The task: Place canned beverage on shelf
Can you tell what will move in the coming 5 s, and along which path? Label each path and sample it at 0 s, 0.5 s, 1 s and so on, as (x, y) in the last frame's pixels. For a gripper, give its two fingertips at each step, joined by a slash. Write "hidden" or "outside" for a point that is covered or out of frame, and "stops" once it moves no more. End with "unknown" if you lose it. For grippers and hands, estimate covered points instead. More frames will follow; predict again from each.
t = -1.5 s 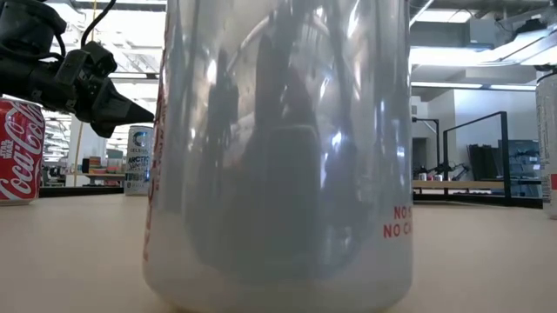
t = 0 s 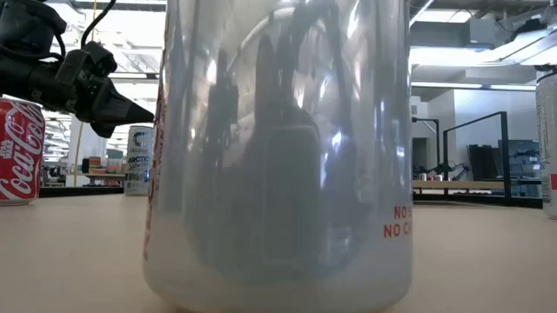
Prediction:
robot's right gripper: (212, 37)/(258, 78) (209, 90)/(257, 117) (203, 66)/(250, 100) (212, 69)/(252, 97) (261, 39)/(278, 60) (337, 89)/(338, 91) (332, 97)/(332, 103) (317, 114)/(314, 120) (308, 126)/(303, 131) stops

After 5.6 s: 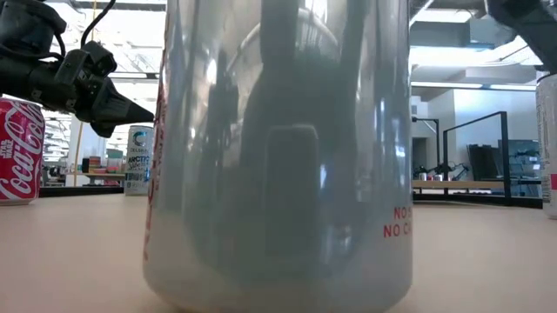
silver Diet Coke can: (549, 145) (549, 145) (549, 145) (548, 145) (547, 146) (547, 146) (547, 146) (546, 146) (546, 146) (515, 126) (414, 45)
robot's right gripper: (307, 66)/(299, 77) outside/(323, 21) outside outside/(390, 1) (497, 62)/(502, 74) (530, 101)/(553, 110) (494, 91)/(522, 104) (532, 112)/outside (546, 110)/outside (514, 84)/(506, 102) outside

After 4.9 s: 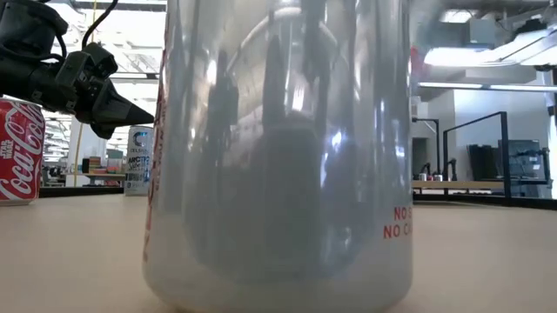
robot's right gripper: outside/(391, 15) (319, 22)/(275, 23) (319, 60)/(322, 72) (295, 82)/(313, 92) (260, 91)/(280, 104) (247, 105)/(267, 117) (241, 100)/(265, 118) (240, 53)/(260, 79) (345, 16)/(336, 32) outside outside/(408, 1)

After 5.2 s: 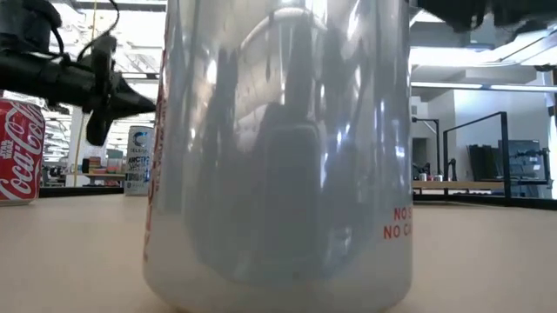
robot's left gripper: (158, 106)/(158, 106) (180, 48)/(180, 48) (240, 33)/(238, 27) (273, 58)/(282, 39) (272, 90)/(284, 77) (263, 102)/(274, 90) (261, 106)/(269, 93) (261, 104)/(263, 94) (280, 56)/(272, 38) (289, 2)/outside outside
robot's right gripper: (436, 7)/(409, 23) (396, 44)/(386, 55) (386, 48)/(379, 61) (386, 49)/(378, 64) (387, 54)/(379, 67) (387, 56)/(379, 69) (387, 56)/(379, 70) (387, 56)/(379, 70) (389, 48)/(368, 68) (331, 61)/(308, 83) (282, 77)/(252, 107)

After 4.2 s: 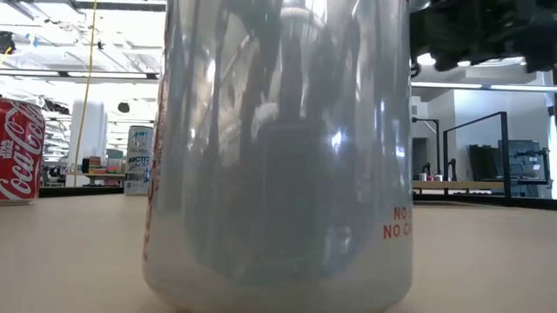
robot's left gripper: (288, 23)/outside outside outside (287, 6)/outside (266, 49)/(276, 12) (269, 86)/(292, 61) (273, 87)/(294, 70) (275, 88)/(289, 74) (237, 100)/(228, 89) (235, 100)/(216, 87) (252, 102)/(232, 84)
robot's right gripper: (371, 52)/(346, 73) (315, 69)/(286, 97) (279, 77)/(249, 107) (269, 98)/(251, 116) (264, 140)/(273, 142) (270, 144)/(283, 144) (271, 146)/(284, 146) (270, 150)/(287, 148) (298, 130)/(300, 134) (298, 116)/(297, 123) (298, 116)/(297, 123)

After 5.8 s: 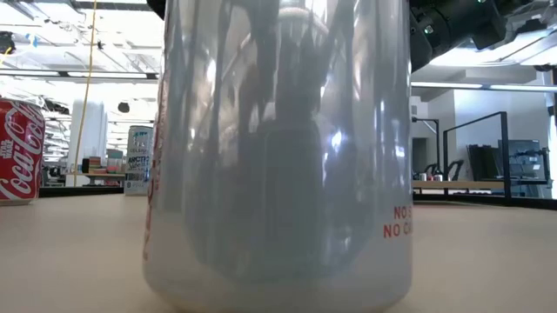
robot's left gripper: (246, 87)/(223, 59) (230, 73)/(205, 42) (227, 34)/(210, 1) (212, 35)/(193, 0) (198, 70)/(177, 34) (198, 101)/(175, 69) (195, 118)/(177, 98) (183, 150)/(182, 150) (207, 127)/(207, 127) (214, 128)/(214, 128) (220, 133)/(220, 133)
robot's right gripper: (300, 119)/(298, 125) (300, 120)/(299, 126) (303, 121)/(300, 128) (281, 65)/(277, 91) (246, 65)/(242, 88) (258, 60)/(249, 82) (287, 80)/(275, 98) (298, 143)/(296, 145) (275, 156)/(275, 156) (270, 146)/(270, 146) (272, 144)/(272, 144)

